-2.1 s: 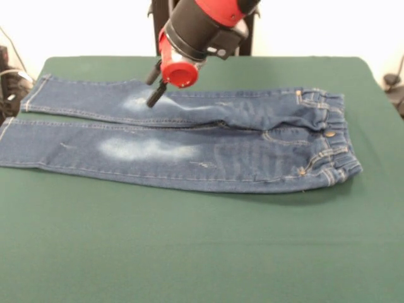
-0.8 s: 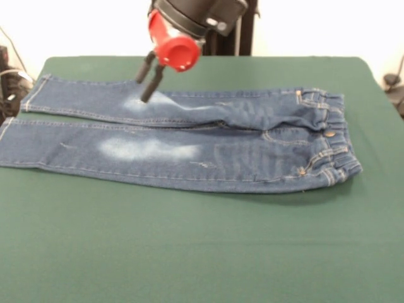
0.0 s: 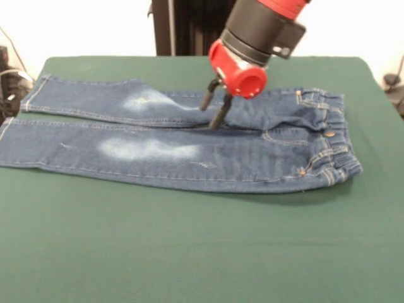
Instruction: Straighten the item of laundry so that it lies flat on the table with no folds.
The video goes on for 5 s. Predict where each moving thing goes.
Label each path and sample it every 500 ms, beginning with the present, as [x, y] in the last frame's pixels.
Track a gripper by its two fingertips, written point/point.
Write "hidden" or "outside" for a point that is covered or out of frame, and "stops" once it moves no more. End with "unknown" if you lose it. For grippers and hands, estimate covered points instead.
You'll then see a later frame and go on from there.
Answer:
blue jeans: [183, 136] [183, 136] [183, 136] [183, 137] [189, 138] [203, 140] [234, 142] [241, 142] stops
gripper: [210, 126]/[202, 112] [245, 129]/[236, 114] [270, 138]/[262, 122] [281, 150]/[273, 135] [285, 151]/[280, 135] [306, 154]/[301, 138] [356, 150]/[344, 134] [353, 148]/[341, 132] [275, 105]/[262, 89] [144, 104]/[141, 90] [125, 130]/[119, 116]

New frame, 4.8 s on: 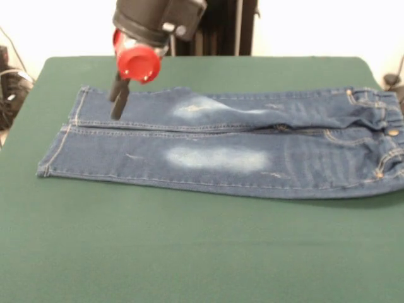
blue jeans: [241, 142] [241, 142] [241, 142] [241, 142] [237, 142] [232, 143] [212, 146] [200, 147] stops
gripper: [114, 118]/[112, 104] [141, 136]/[134, 122] [163, 142]/[155, 128] [144, 140]/[137, 125] [136, 140]/[129, 125] [129, 141]/[121, 127] [103, 147]/[94, 133] [82, 150]/[75, 138] [96, 133]/[88, 122] [107, 121]/[99, 110] [124, 119]/[116, 105]

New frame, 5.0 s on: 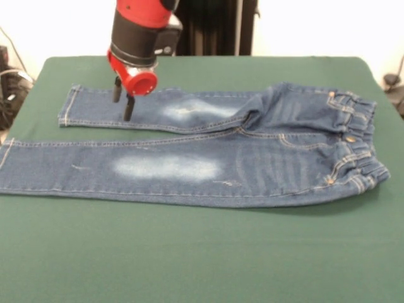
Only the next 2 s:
gripper: [124, 119]/[116, 105] [130, 112]/[123, 98] [126, 114]/[119, 99] [118, 114]/[111, 99] [99, 116]/[92, 100]

